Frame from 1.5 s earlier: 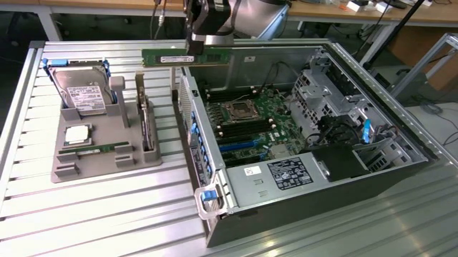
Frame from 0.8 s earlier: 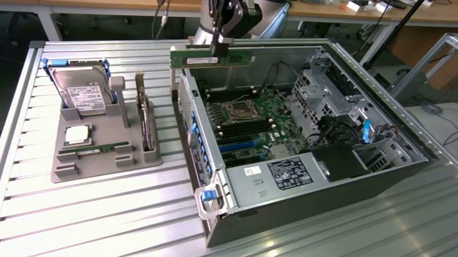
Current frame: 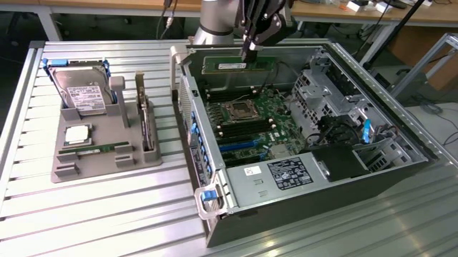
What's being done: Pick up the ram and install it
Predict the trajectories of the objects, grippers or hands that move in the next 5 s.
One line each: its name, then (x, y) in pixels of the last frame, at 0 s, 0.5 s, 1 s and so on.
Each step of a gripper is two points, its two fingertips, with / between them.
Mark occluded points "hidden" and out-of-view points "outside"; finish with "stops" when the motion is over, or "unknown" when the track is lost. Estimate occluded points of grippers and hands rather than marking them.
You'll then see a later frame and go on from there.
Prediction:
green RAM stick: (239, 65) (261, 68) (282, 71) (292, 71) (294, 68) (293, 67) (293, 66) (292, 66) (291, 69) (290, 73) (288, 76)
gripper: (249, 59)/(250, 60) (272, 63)/(272, 64) (295, 66)/(295, 67) (300, 67)/(300, 67) (300, 63)/(300, 64) (298, 61)/(299, 61) (298, 61)/(299, 61) (298, 61)/(298, 62) (295, 66)/(296, 67) (294, 68)/(295, 69) (293, 71)/(294, 72)

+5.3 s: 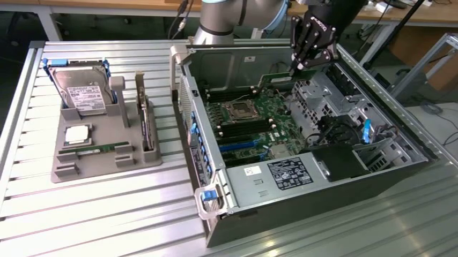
green RAM stick: (288, 79) (286, 80) (285, 82) (285, 84) (284, 86) (283, 87) (282, 89) stops
gripper: (292, 73)/(293, 74) (291, 76)/(292, 77) (290, 77)/(291, 78) (289, 79)/(290, 80) (289, 80)/(289, 81) (288, 83)/(288, 84) (287, 84)/(287, 85) (286, 86)/(287, 86) stops

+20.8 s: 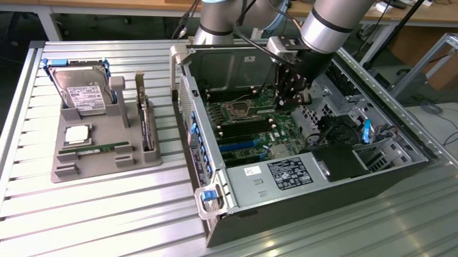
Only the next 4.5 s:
green RAM stick: (272, 109) (272, 110) (271, 111) (271, 112) (270, 113) (270, 114) (269, 115) (266, 116) (263, 117) (259, 119)
gripper: (276, 107)/(277, 107) (276, 108)/(276, 108) (275, 109)/(276, 109) (275, 110)/(275, 110) (274, 110)/(275, 111) (274, 111)/(274, 112) (274, 112)/(274, 113) (270, 114)/(270, 114) (267, 114)/(267, 115) (261, 116)/(262, 117)

